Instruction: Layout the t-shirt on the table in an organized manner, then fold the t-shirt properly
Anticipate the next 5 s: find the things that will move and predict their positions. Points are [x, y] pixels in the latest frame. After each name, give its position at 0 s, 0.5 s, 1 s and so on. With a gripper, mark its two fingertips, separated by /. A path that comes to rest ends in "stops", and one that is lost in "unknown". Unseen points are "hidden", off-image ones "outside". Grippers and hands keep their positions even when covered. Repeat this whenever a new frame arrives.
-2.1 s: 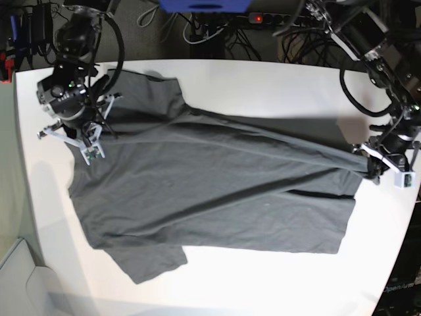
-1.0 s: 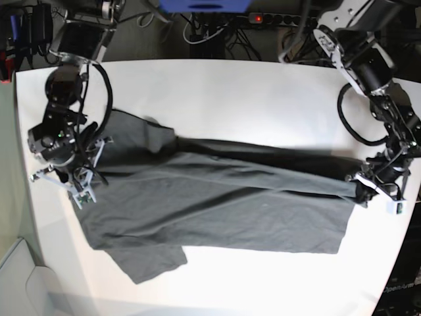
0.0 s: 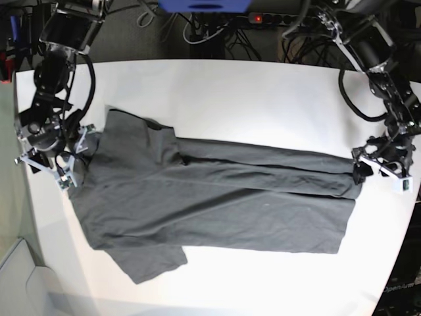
grey t-shirt: [198, 195] [198, 195] [198, 195] [199, 195] [201, 192] [204, 187] [207, 181] [207, 171] [206, 160] [206, 155] [205, 153]
robot's left gripper: [381, 176]/[357, 181] [372, 170]/[351, 177] [369, 173]/[350, 180] [351, 177]/[349, 177] [354, 170]/[352, 171] [354, 170]/[352, 170] [358, 152]/[357, 152] [361, 135]/[359, 135] [360, 114]/[358, 114] [359, 108]/[358, 108] [363, 102]/[355, 102]
robot's right gripper: [79, 153]/[57, 163] [74, 138]/[52, 147] [59, 135]/[37, 141] [65, 132]/[43, 139] [82, 135]/[61, 144] [92, 133]/[74, 140] [78, 133]/[77, 134] [74, 123]/[73, 124] [70, 108]/[68, 109] [71, 98]/[70, 99] [77, 93]/[67, 98]

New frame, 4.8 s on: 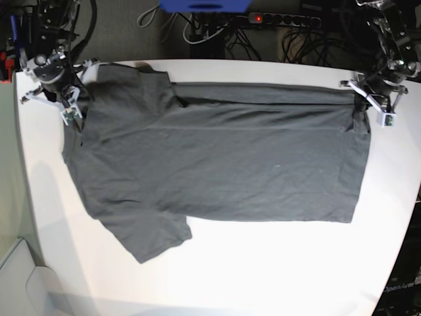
robot's left gripper: [360, 104]/[358, 104] [371, 101]/[350, 100] [380, 102]/[356, 100] [391, 104]/[360, 103] [391, 104]/[360, 103] [400, 101]/[370, 102] [404, 101]/[374, 103] [408, 95]/[378, 97] [418, 89]/[387, 90] [420, 97]/[389, 97] [406, 111]/[373, 109]
robot's right gripper: [73, 95]/[72, 96] [69, 85]/[49, 92] [86, 83]/[65, 88] [113, 73]/[92, 81] [118, 68]/[97, 75] [116, 75]/[114, 75] [103, 104]/[102, 104] [124, 163]/[122, 164] [127, 183]/[125, 184] [137, 181]/[129, 185] [137, 172]/[120, 180]

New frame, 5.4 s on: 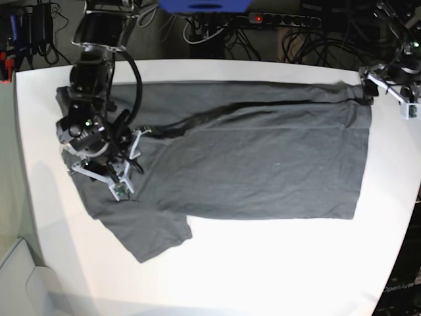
robot's left gripper: [397, 103]/[366, 102] [381, 112]/[349, 109] [377, 109]/[351, 107] [368, 114]/[362, 114] [381, 109]/[364, 109] [380, 112]/[357, 112] [379, 113]/[356, 113] [366, 115]/[361, 115] [383, 113]/[365, 114] [381, 113]/[357, 115] [370, 114]/[365, 115]
robot's right gripper: [135, 161]/[118, 170] [137, 143]/[121, 152] stops

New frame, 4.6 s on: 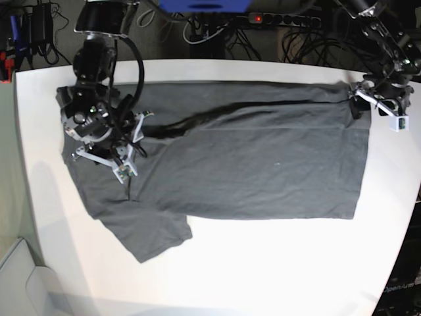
grey t-shirt: [207, 155] [207, 155] [207, 155] [207, 155] [207, 155] [207, 155] [207, 155] [209, 155] [216, 155] stops
robot's left gripper: [379, 114]/[356, 115] [370, 114]/[365, 115] [371, 114]/[365, 114] [378, 114]/[357, 115] [376, 114]/[359, 115] [370, 113]/[354, 115] [368, 117]/[364, 117] [368, 116]/[365, 117] [381, 125]/[377, 126] [381, 125]/[367, 129] [399, 125]/[366, 132]

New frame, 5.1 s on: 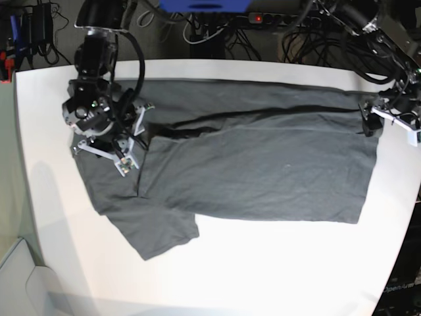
grey t-shirt: [218, 155] [218, 155] [218, 155] [218, 155] [218, 155] [218, 155] [218, 155] [218, 155] [228, 144] [224, 140] [217, 138]
robot's left gripper: [400, 125]/[367, 132] [364, 118]/[328, 114] [317, 122]/[310, 120] [254, 121]/[254, 121] [280, 120]/[280, 120] [320, 157]/[320, 157] [371, 130]/[356, 127] [361, 120]/[344, 118] [370, 92]/[354, 89] [372, 100]/[355, 97] [373, 102]/[356, 99]
robot's right gripper: [139, 136]/[123, 145] [139, 136]/[123, 145] [138, 136]/[123, 145] [135, 136]/[119, 145] [135, 133]/[120, 142] [133, 133]/[118, 141] [126, 128]/[107, 138] [125, 117]/[107, 128] [128, 114]/[110, 124] [122, 107]/[104, 117] [111, 104]/[93, 114]

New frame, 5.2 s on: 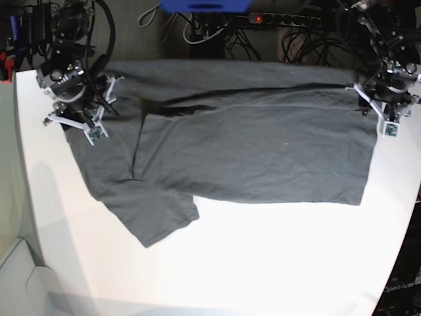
grey t-shirt: [215, 137] [215, 137] [215, 137] [215, 137] [215, 137] [215, 137] [215, 136] [216, 134] [216, 130] stops
robot's left gripper: [383, 114]/[365, 111] [405, 161]/[376, 158] [391, 202]/[363, 201] [386, 197]/[359, 197] [371, 198]/[347, 202] [362, 194]/[340, 201] [343, 194]/[342, 194] [356, 193]/[355, 193] [366, 178]/[365, 178] [366, 166]/[365, 166] [366, 166]/[365, 166]
robot's right gripper: [109, 109]/[90, 120] [107, 171]/[87, 181] [108, 194]/[90, 201] [108, 185]/[92, 190] [109, 185]/[103, 187] [109, 184]/[103, 186] [109, 183]/[103, 185] [102, 178]/[98, 180] [93, 186]/[89, 188] [103, 175]/[92, 181] [107, 185]/[89, 192]

